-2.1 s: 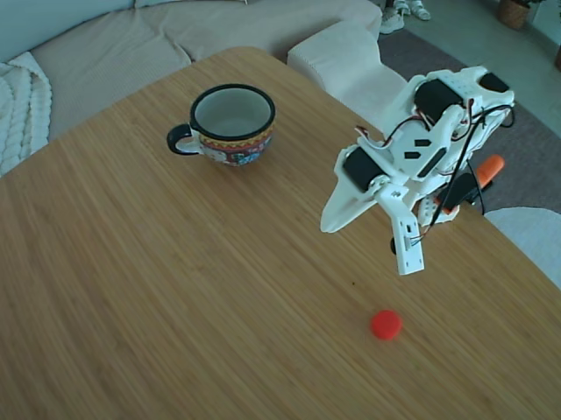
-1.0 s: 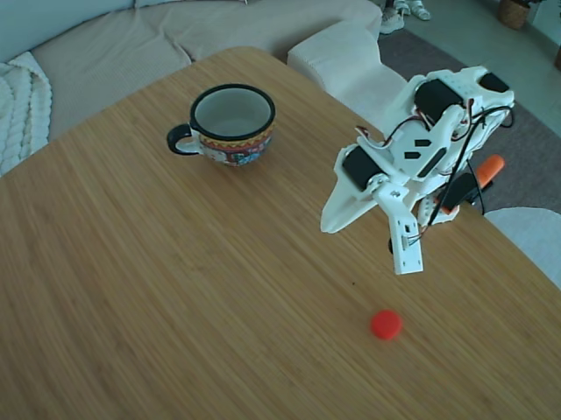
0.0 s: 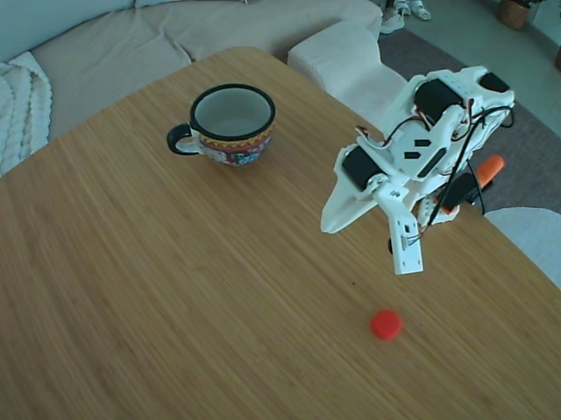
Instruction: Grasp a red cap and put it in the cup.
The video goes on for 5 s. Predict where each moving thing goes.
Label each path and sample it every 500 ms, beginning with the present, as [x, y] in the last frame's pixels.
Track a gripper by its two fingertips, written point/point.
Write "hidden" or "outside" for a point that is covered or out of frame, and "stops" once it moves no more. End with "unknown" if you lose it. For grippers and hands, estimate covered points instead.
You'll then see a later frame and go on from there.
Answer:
gripper: [325, 233]/[325, 233] [328, 229]/[328, 229] [341, 257]/[341, 257] [384, 305]/[384, 305] [392, 320]/[392, 320] [402, 324]/[402, 324] [399, 329]/[399, 329] [401, 318]/[401, 318] [401, 316]/[401, 316] [397, 324]/[396, 328] [389, 323]/[376, 351]

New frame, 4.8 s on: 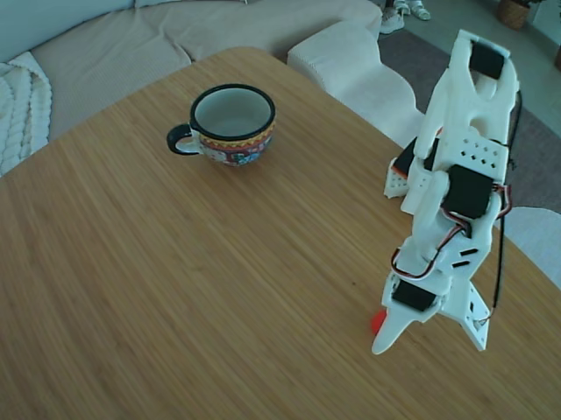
gripper: [389, 323]/[377, 350] [396, 325]/[385, 354] [396, 319]/[385, 347] [391, 320]/[376, 356] [392, 309]/[373, 351] [402, 299]/[385, 342] [404, 305]/[389, 349] [400, 306]/[384, 350] [399, 305]/[382, 348] [396, 308]/[377, 351] [395, 307]/[376, 350]

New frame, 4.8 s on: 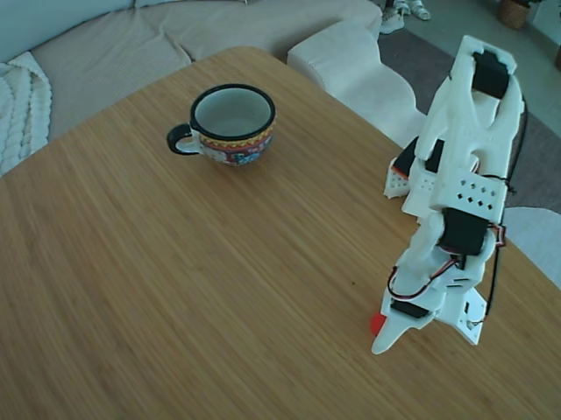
red cap: [386, 325] [388, 317] [385, 311] [367, 290] [334, 239] [304, 160] [287, 113] [258, 91] [252, 79] [248, 89] [243, 99]
gripper: [395, 307]/[377, 351] [394, 307]/[378, 344] [394, 308]/[387, 325] [372, 292]/[362, 305] [334, 252]/[321, 260] [300, 138]/[285, 128] [293, 121]/[279, 108] [257, 94]/[243, 81] [257, 85]/[244, 73] [246, 99]/[232, 87] [246, 111]/[230, 101]

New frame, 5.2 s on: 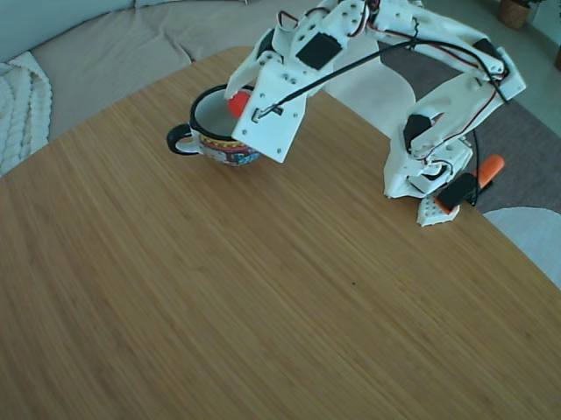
red cap: [241, 104] [228, 114] hidden hidden [245, 136] hidden [233, 140] stops
gripper: [245, 112]/[229, 101] [230, 120]/[213, 111] [230, 100]/[214, 90] [235, 94]/[221, 84] [234, 95]/[205, 74] [225, 113]/[192, 94] [238, 137]/[201, 114] [289, 193]/[254, 179] [320, 217]/[294, 209] [319, 227]/[319, 227] [326, 236]/[326, 236]

